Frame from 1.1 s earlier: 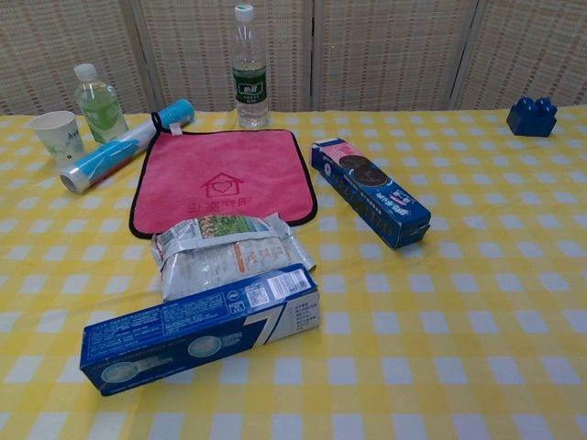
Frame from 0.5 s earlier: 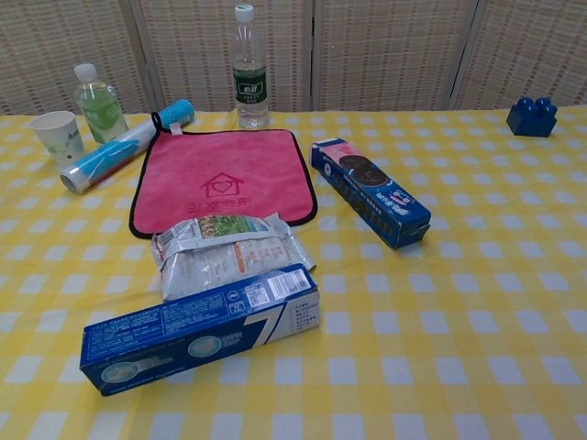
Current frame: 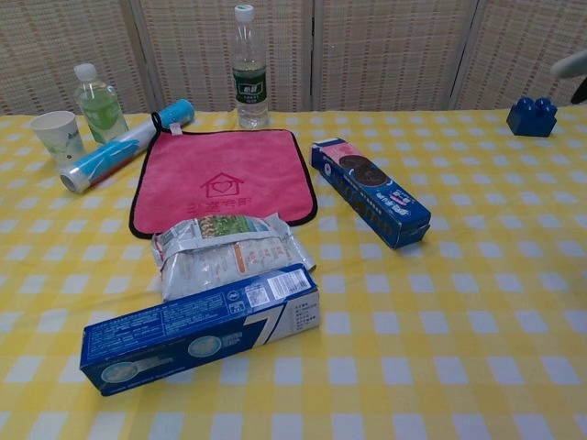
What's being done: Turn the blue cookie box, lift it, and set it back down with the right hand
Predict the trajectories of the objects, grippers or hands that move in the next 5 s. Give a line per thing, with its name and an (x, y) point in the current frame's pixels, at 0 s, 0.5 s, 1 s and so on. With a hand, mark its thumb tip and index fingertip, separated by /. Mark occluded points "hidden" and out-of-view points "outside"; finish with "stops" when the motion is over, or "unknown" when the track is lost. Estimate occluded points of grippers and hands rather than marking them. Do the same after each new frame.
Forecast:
blue and pink cookie box: (370, 192) (370, 192) (370, 192) (372, 191) (393, 184) (429, 174) (429, 174) (429, 174) (426, 177) (416, 184) (415, 185)
right robot hand: (585, 124)/(553, 71) (477, 166)/(399, 131) (409, 196)/(344, 177) (397, 220)/(340, 203) (443, 218)/(389, 204) (503, 188)/(446, 149) (501, 182)/(451, 111) (477, 198)/(442, 133) (444, 203)/(413, 139) (411, 212)/(371, 145) (443, 200)/(405, 136)

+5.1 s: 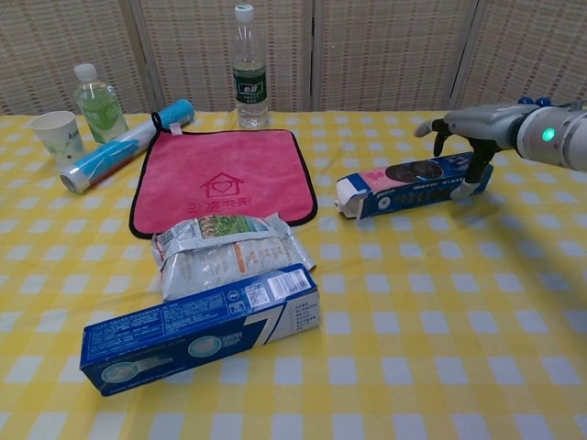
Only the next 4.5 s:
blue and pink cookie box: (415, 185) (414, 185) (415, 180) (415, 172) (460, 106) (442, 72) (427, 128) (439, 196) (458, 241) (456, 241)
small blue snack packet: hidden hidden hidden hidden (389, 193) (394, 186) hidden hidden (398, 184) (398, 184)
right robot hand: (452, 196)/(415, 134) (466, 210)/(445, 157) (472, 192)/(452, 149) (475, 171)/(456, 133) (522, 77)/(487, 30) (511, 46)/(490, 0) (501, 114)/(482, 65) (527, 181)/(499, 116) (573, 214)/(533, 130) outside

